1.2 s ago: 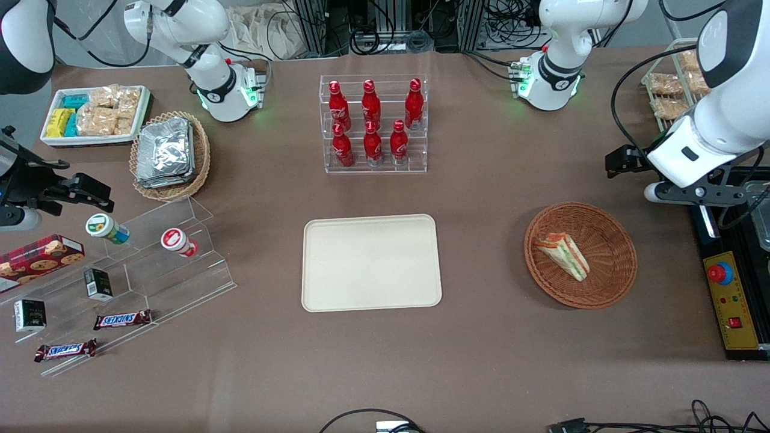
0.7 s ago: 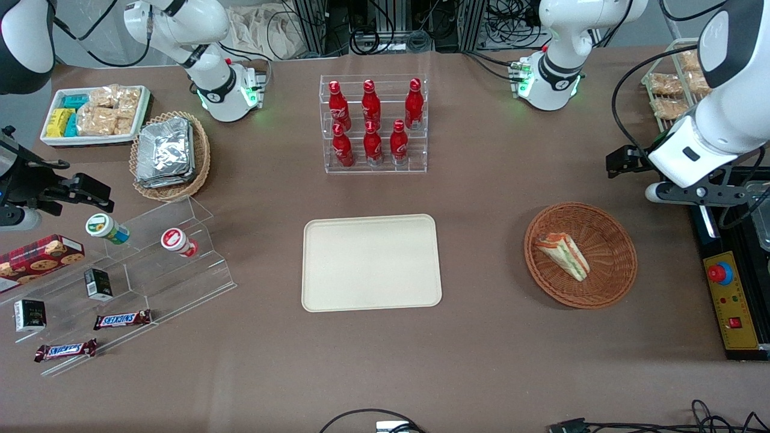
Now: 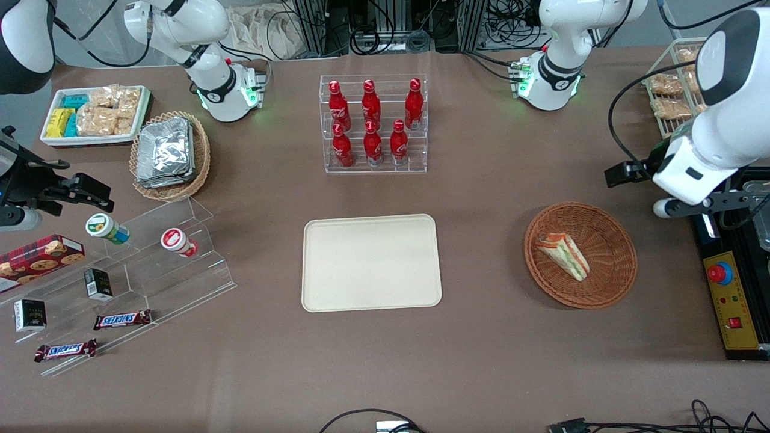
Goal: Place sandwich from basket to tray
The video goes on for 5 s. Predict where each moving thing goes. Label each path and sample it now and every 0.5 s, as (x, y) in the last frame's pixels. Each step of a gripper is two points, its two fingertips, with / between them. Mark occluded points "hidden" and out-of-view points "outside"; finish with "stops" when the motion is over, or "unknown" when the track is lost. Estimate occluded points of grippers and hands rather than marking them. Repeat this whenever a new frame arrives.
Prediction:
wrapped triangular sandwich: (564, 255) (564, 255) (564, 255) (564, 255) (564, 255) (576, 246) (540, 241) (472, 243) (437, 250) (426, 255) (423, 257)
gripper: (611, 182)/(656, 176) (597, 212)/(633, 195) (573, 252)/(601, 231) (557, 267)/(581, 246) (553, 257)/(566, 246) (571, 243)/(580, 238) (537, 233)/(545, 233) (465, 232)/(473, 234) (430, 242)/(437, 243) (423, 247)/(431, 248) (416, 250)/(444, 256)

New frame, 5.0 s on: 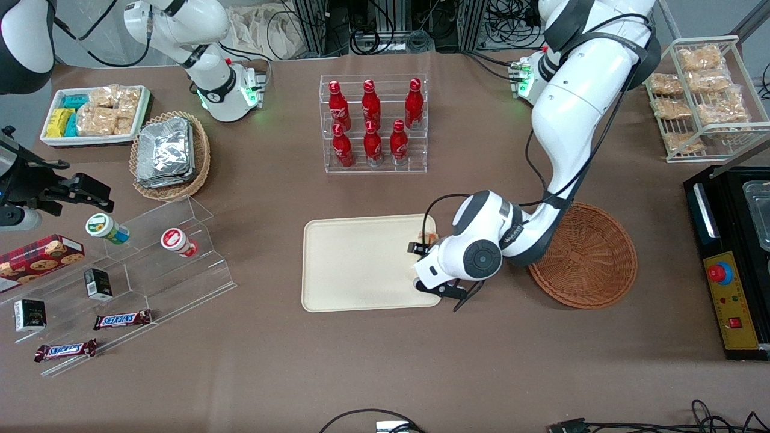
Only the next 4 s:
gripper: (416, 250)/(442, 256) (451, 263)/(486, 268) (550, 242)/(595, 247) (606, 188)/(658, 189) (600, 183)/(648, 184) (607, 169)/(655, 172) stops

